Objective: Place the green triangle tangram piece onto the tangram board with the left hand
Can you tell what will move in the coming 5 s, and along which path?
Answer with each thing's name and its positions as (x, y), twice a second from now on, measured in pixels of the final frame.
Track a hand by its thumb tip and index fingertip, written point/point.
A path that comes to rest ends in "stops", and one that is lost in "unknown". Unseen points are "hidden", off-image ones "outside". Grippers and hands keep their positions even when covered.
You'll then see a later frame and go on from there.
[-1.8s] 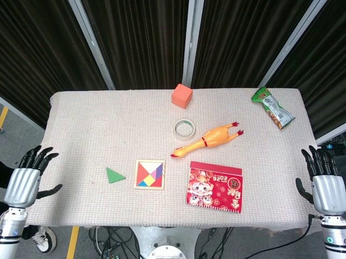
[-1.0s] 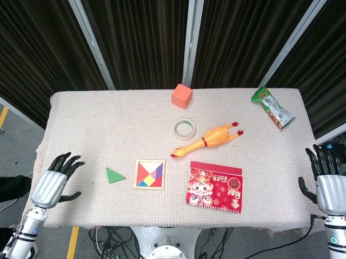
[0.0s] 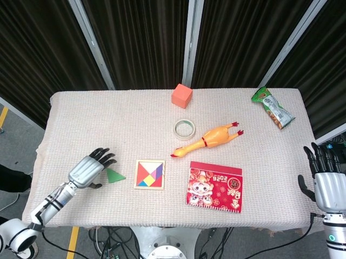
green triangle tangram piece: (114, 176) (114, 176) (114, 176) (114, 176) (114, 176) (115, 175) (115, 175) (115, 175) (115, 173) (117, 170) (126, 167)
left robot hand: (102, 185)/(116, 161) (105, 185)/(119, 163) (107, 183)/(121, 162) (108, 183)/(121, 163) (109, 183)/(120, 164) (109, 182)/(118, 166) (109, 182)/(117, 169) (109, 182)/(116, 170) (110, 180)/(116, 169) (112, 177)/(117, 165) (122, 175)/(125, 162)

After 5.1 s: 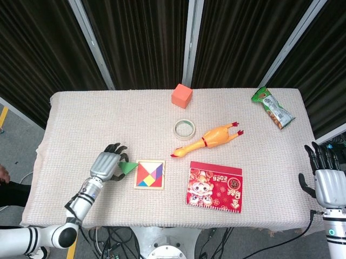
green triangle tangram piece: (128, 167) (139, 168) (145, 168) (149, 167) stops
left robot hand: (124, 175)/(127, 162) (136, 176)/(138, 163) (142, 176)/(144, 163) (145, 174)/(148, 162) (148, 174)/(150, 161) (147, 174)/(149, 161) (147, 174)/(149, 162) (148, 174)/(150, 162) (147, 173)/(151, 161) (145, 175)/(151, 151) (146, 171)/(152, 144)
human hand: (2, 181)/(8, 182) outside outside outside outside outside outside outside outside (12, 144)/(18, 144) (18, 163)/(24, 161)

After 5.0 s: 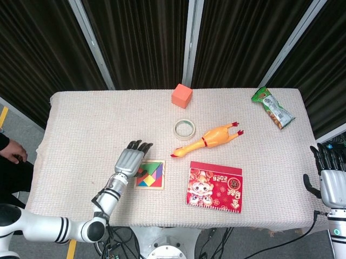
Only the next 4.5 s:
left robot hand: (146, 171)/(152, 144) (141, 169)/(146, 143) (143, 168)/(149, 143) (144, 167)/(150, 141) (148, 171)/(155, 141) (157, 174)/(164, 141) (160, 174)/(167, 141) (158, 172)/(165, 139) (155, 169)/(160, 137) (138, 164)/(144, 131)
human hand: (18, 163)/(24, 161) (16, 165)/(22, 162) (16, 165)/(23, 163) (16, 165)/(23, 164) (16, 166)/(23, 165) (16, 167)/(23, 165) (15, 170)/(22, 168) (13, 176)/(21, 173) (12, 172)/(18, 170) (17, 161)/(22, 159)

